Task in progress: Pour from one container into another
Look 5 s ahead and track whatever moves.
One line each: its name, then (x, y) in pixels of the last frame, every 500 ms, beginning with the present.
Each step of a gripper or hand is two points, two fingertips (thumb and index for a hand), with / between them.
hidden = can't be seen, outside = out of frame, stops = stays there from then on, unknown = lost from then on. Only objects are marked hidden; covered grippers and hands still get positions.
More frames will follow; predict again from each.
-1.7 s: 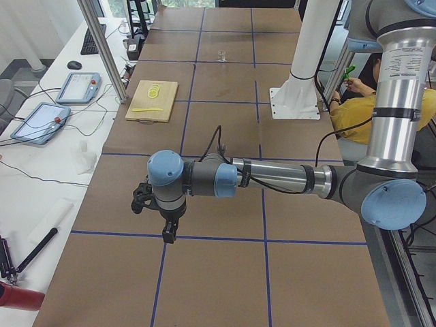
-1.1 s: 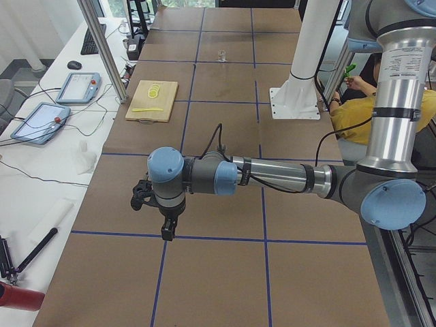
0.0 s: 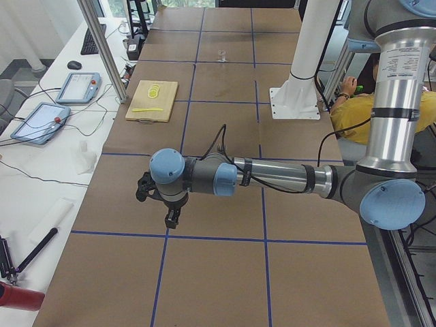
hand on the right: (354, 83)/(354, 78) (362, 84)/(364, 82) (370, 84)/(375, 86) outside outside outside (372, 83)/(373, 74) (373, 84)/(373, 75) (374, 84)/(373, 76) (373, 84)/(370, 76) (373, 84)/(369, 76)
robot's left gripper: (176, 223)/(183, 198) (175, 226)/(184, 202) (175, 226)/(184, 203) (175, 226)/(184, 202) (167, 200)/(180, 180) (177, 152)/(185, 136) (200, 127)/(205, 111) (214, 129)/(217, 113) (223, 125)/(225, 110) (226, 132)/(228, 117) (228, 144)/(230, 130)

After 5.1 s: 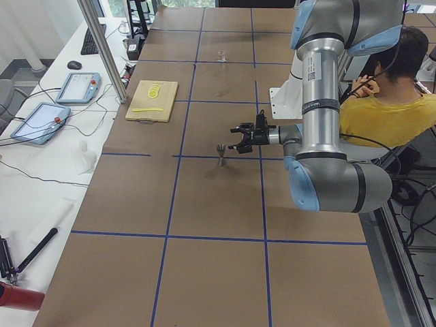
hand on the right: (373, 84)/(369, 76) (373, 83)/(368, 76) (373, 83)/(367, 76) (373, 83)/(367, 76) (373, 84)/(367, 76) (373, 86)/(369, 80) (373, 86)/(368, 80) (373, 86)/(367, 79) (370, 87)/(365, 81) (363, 89)/(360, 82) (358, 79)/(355, 73)
robot's left gripper: (228, 147)/(230, 132) (228, 154)/(230, 140) (229, 156)/(231, 142) (229, 156)/(232, 142) (229, 159)/(232, 145) (224, 162)/(226, 147) (220, 162)/(222, 148) (218, 164)/(220, 150) (218, 163)/(220, 151) (217, 162)/(219, 151) (217, 159)/(218, 152)

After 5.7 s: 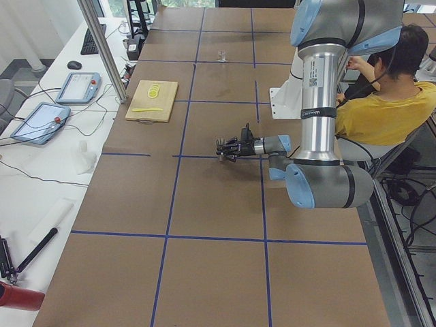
steel jigger: (221, 150) (220, 139) (219, 129) (217, 122) (215, 118) (214, 115) stops
hand on the right: (352, 66)/(348, 60) (352, 65)/(349, 59) (353, 64)/(349, 59) (355, 64)/(350, 59) (353, 68)/(349, 63) (350, 74)/(346, 69) (346, 80)/(342, 75) (346, 89)/(343, 83) (347, 95)/(346, 88) (351, 92)/(353, 84) (352, 92)/(356, 84)
robot's left gripper: (216, 153)/(217, 150) (215, 147)/(216, 144) (213, 132)/(215, 129) (213, 126)/(214, 123) (209, 122)/(210, 119) (208, 120)/(210, 117) (208, 116)/(210, 113) stops
robot's right gripper: (222, 6)/(219, 3) (220, 6)/(217, 3) (215, 5)/(211, 2) (212, 13)/(207, 9) (218, 26)/(214, 23) (218, 34)/(215, 30) (220, 42)/(218, 35) (227, 47)/(225, 39) (229, 54)/(227, 46) (229, 55)/(227, 48) (227, 58)/(226, 51)

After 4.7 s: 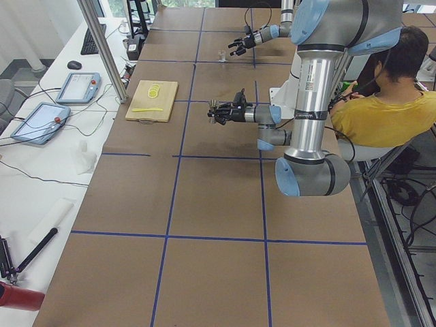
steel jigger: (213, 112) (213, 112) (213, 112) (213, 112) (213, 112) (213, 112) (213, 112) (213, 112) (214, 111) (214, 110) (216, 101)
robot's left gripper: (208, 115)/(209, 112) (208, 115)/(209, 112) (208, 115)/(209, 113) (208, 115)/(209, 113) (208, 115)/(209, 113) (208, 115)/(209, 112) (207, 115)/(209, 113) (207, 115)/(209, 112) (207, 115)/(208, 112) (209, 114)/(210, 111) (212, 106)/(213, 103)
robot's right gripper: (228, 56)/(227, 49) (226, 59)/(225, 52) (223, 59)/(223, 52) (222, 60)/(221, 53) (221, 62)/(220, 54) (220, 62)/(220, 54) (220, 62)/(219, 54) (219, 61)/(218, 57) (218, 60)/(217, 56) (216, 59)/(216, 55) (216, 57)/(215, 53)

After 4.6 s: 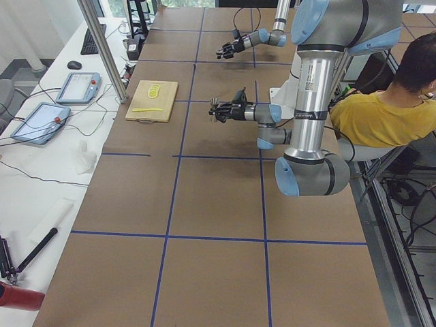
steel jigger: (214, 110) (217, 99) (218, 90) (220, 86) (223, 84) (225, 82) stops
robot's left gripper: (209, 113)/(211, 111) (212, 103)/(214, 101) (214, 92)/(216, 90) (218, 86)/(220, 85) (220, 85)/(222, 83) (222, 83)/(225, 82) stops
robot's right gripper: (216, 59)/(215, 54) (216, 57)/(215, 53) (220, 58)/(218, 54) (224, 59)/(221, 55) (229, 55)/(225, 51) (227, 56)/(223, 51) (221, 55)/(218, 50) (221, 57)/(218, 52) (221, 60)/(218, 53) stops

